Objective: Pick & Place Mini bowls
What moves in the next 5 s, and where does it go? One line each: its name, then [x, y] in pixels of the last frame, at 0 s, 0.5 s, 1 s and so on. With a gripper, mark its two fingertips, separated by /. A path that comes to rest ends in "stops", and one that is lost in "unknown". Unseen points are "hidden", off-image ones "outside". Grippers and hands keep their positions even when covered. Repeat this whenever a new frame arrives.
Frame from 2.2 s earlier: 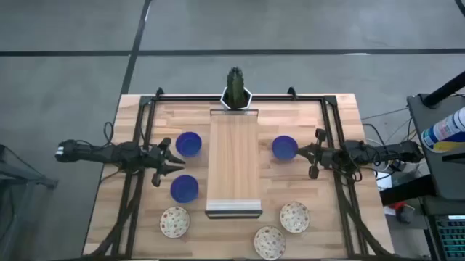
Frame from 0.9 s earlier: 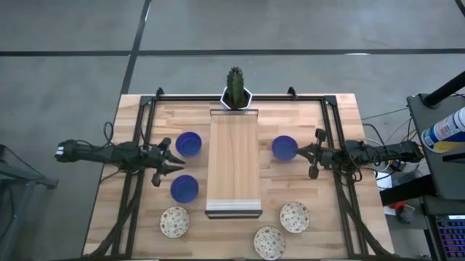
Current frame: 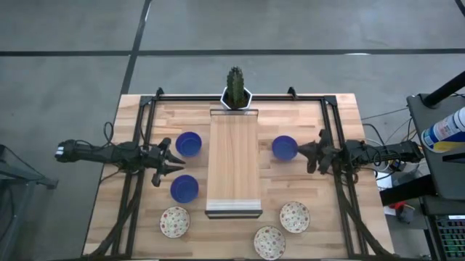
blue mini bowl: [285, 148] [285, 148] [285, 148] [285, 148] [285, 148] [285, 148] [284, 146] [285, 147] [287, 147] [287, 139] [274, 125]
robot's right gripper: [294, 149]/[294, 149] [296, 152]/[296, 152] [304, 167]/[304, 167] [289, 162]/[289, 160] [285, 163]/[286, 158] [286, 164]/[286, 160] [286, 160]/[286, 156] [286, 161]/[286, 158] [286, 160]/[286, 160] [285, 152]/[285, 152] [272, 141]/[272, 141]

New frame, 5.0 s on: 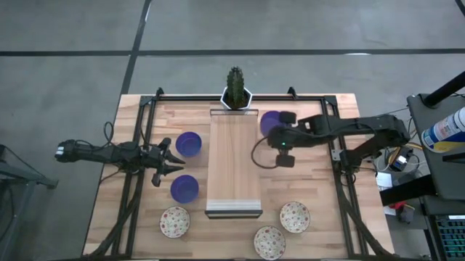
blue mini bowl: [274, 125] [261, 128] [248, 131] [235, 135] stops
robot's right gripper: [272, 141]/[272, 141] [247, 145]/[247, 145] [239, 144]/[239, 144] [238, 148]/[238, 148] [238, 150]/[237, 149] [244, 152]/[242, 146] [264, 166]/[264, 160] [285, 198]/[284, 192] [289, 231]/[289, 227] [293, 238]/[293, 234] [296, 234]/[296, 229]

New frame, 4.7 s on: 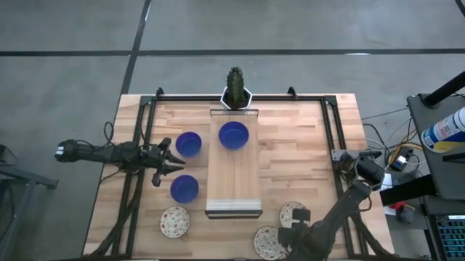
white floral mini bowl: [295, 217] [295, 216] [296, 212] [298, 199] [289, 182] [268, 169] [249, 170] [236, 174] stops
robot's right gripper: [294, 238]/[294, 233] [297, 233]/[297, 229] [296, 227]/[296, 227] [295, 215]/[295, 215] [290, 196]/[290, 196] [270, 180]/[270, 180] [256, 186]/[256, 186] [248, 185]/[248, 185] stops

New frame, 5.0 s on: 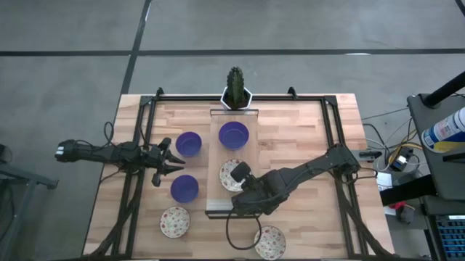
robot's right gripper: [246, 186]/[246, 186] [246, 187]/[246, 186] [246, 187]/[245, 186] [246, 189]/[243, 185] [247, 195]/[244, 188] [263, 216]/[261, 208] [273, 230]/[275, 222] [278, 236]/[281, 230] [284, 239]/[287, 233] [286, 237]/[288, 231] [278, 234]/[280, 229]

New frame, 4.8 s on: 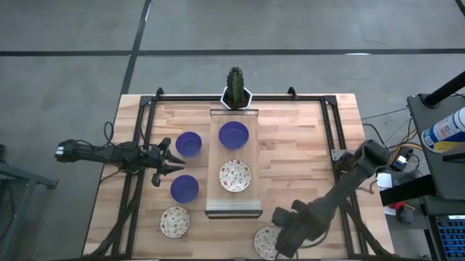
white floral mini bowl: [270, 243] [270, 243] [270, 243] [270, 243] [270, 243] [273, 245] [277, 238] [279, 218] [271, 187] [253, 170] [242, 169]
robot's right gripper: [283, 234]/[286, 228] [279, 228]/[282, 225] [276, 232]/[279, 227] [278, 234]/[281, 230] [279, 235]/[281, 232] [281, 235]/[281, 235] [285, 232]/[285, 232] [290, 210]/[290, 210] [281, 176]/[281, 176] [266, 161]/[266, 161] [249, 160]/[249, 160]

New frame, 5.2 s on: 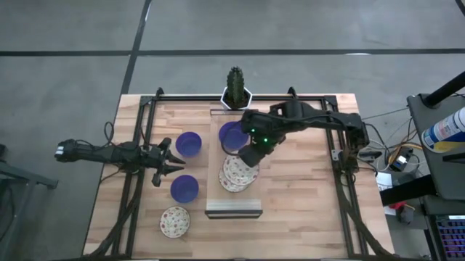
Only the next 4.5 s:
robot's right gripper: [252, 159]/[252, 159] [251, 161]/[251, 161] [249, 163]/[249, 163] [247, 164]/[247, 164] [248, 166]/[248, 166] [246, 166]/[246, 166] [244, 166]/[247, 164] [245, 164]/[249, 161] stops

